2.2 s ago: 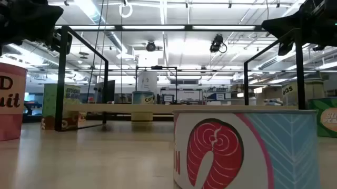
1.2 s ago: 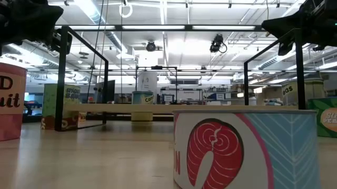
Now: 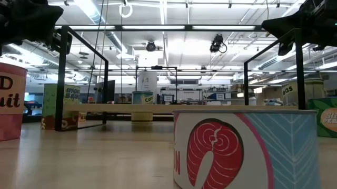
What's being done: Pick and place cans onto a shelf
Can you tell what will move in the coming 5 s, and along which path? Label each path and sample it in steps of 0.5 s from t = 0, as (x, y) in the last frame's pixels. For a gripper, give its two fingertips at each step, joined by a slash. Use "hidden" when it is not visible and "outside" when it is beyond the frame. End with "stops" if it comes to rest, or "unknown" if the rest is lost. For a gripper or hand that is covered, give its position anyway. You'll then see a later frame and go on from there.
blue and yellow peas can: (303, 105) (303, 105) (303, 105) (303, 105) (305, 105) (307, 105) (309, 105) (312, 105) (315, 105) (315, 104) (300, 86)
robot's right gripper: (262, 25)/(261, 26) (263, 19)/(262, 20) (267, 7)/(263, 14) outside/(278, 12) (309, 48)/(288, 64) (308, 77)/(288, 85) (315, 77)/(292, 88) (323, 79)/(296, 92) (325, 70)/(297, 85) (326, 75)/(298, 86) (329, 88)/(303, 94)

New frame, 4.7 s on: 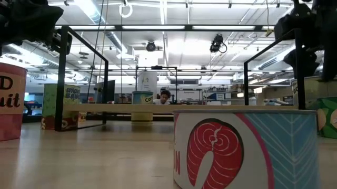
blue and yellow peas can: (315, 104) (290, 73) (265, 42) (239, 11) (232, 40) (226, 70) (229, 84) (228, 87) stops
robot's right gripper: (330, 83)/(300, 92) (330, 89)/(306, 94) (333, 23)/(304, 38) outside/(242, 10) (208, 35)/(222, 44) (211, 62)/(235, 65) (212, 74)/(237, 75) (213, 75)/(241, 75) (207, 50)/(231, 53) (156, 37)/(168, 45) (125, 58)/(139, 63)

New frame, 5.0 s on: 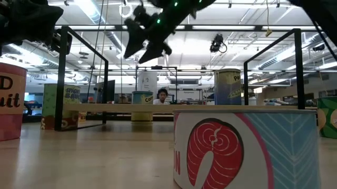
yellow and blue carrots can: (142, 107) (142, 107) (144, 106) (143, 106) (135, 106) (124, 108) (113, 110) (102, 112) (99, 112) stops
robot's left gripper: (61, 12)/(60, 11) (61, 12)/(60, 11) (61, 12)/(60, 11) (61, 12)/(60, 11) (61, 12)/(60, 11) (61, 12)/(59, 11) (61, 12)/(60, 11) (61, 15)/(60, 14) (61, 15)/(60, 14) (60, 14)/(59, 13) (86, 25)/(86, 24)
robot's right gripper: (125, 58)/(139, 63) (129, 83)/(142, 83) (134, 91)/(146, 93) (133, 91)/(145, 92) (131, 91)/(143, 91) (127, 87)/(142, 91) (121, 96)/(134, 106) (117, 99)/(123, 104) (126, 67)/(132, 71) (162, 27)/(168, 31) (194, 21)/(198, 26)

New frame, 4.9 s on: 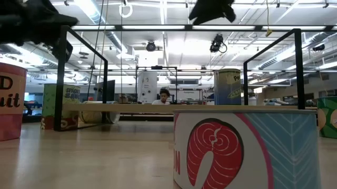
blue and yellow peas can: (228, 87) (228, 87) (228, 87) (230, 87) (233, 87) stops
yellow and blue carrots can: (99, 112) (99, 112) (99, 112) (100, 112) (99, 112) (94, 112) (84, 110) (73, 108) (69, 107) stops
wooden shelf with black frame: (179, 94) (179, 94) (179, 94) (181, 94) (186, 94) stops
robot's left gripper: (79, 23)/(79, 22) (95, 42)/(96, 41) (81, 76)/(78, 78) (93, 97)/(84, 100) (96, 107)/(87, 110) (93, 107)/(87, 109) (87, 82)/(83, 84) (82, 82)/(80, 84) (72, 85)/(77, 86) (69, 86)/(75, 87) (67, 95)/(70, 96)
robot's right gripper: (190, 20)/(194, 25) (199, 19)/(202, 23) (211, 1)/(214, 11) (216, 3)/(218, 14) (218, 2)/(220, 14) outside/(222, 11) stops

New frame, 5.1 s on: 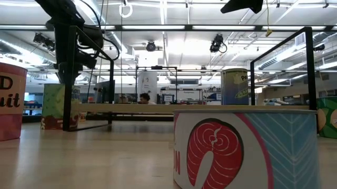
yellow and blue carrots can: (69, 107) (69, 107) (72, 92) (96, 48) (121, 4) hidden hidden hidden hidden (157, 5) (186, 19)
robot's left gripper: (68, 95)/(70, 96) (70, 95)/(70, 95) (75, 76)/(75, 76) (98, 26)/(98, 26) outside outside outside outside outside outside outside
robot's right gripper: outside/(221, 12) outside/(221, 12) outside/(219, 10) outside outside outside outside outside outside (151, 6)/outside (204, 24)/(185, 29)

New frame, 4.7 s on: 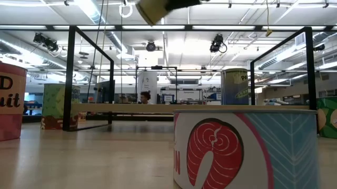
yellow and blue carrots can: (157, 5) (206, 29) (247, 53) (256, 68) (258, 73) (259, 76) (258, 75) (259, 76) stops
robot's right gripper: (166, 10)/(165, 8) (234, 35)/(205, 40) (267, 58)/(233, 60) (273, 71)/(239, 73) (275, 71)/(237, 74) (279, 59)/(239, 62) (275, 38)/(246, 44) (259, 55)/(257, 56) (262, 62)/(261, 63) (248, 50)/(248, 50) (239, 54)/(239, 54)

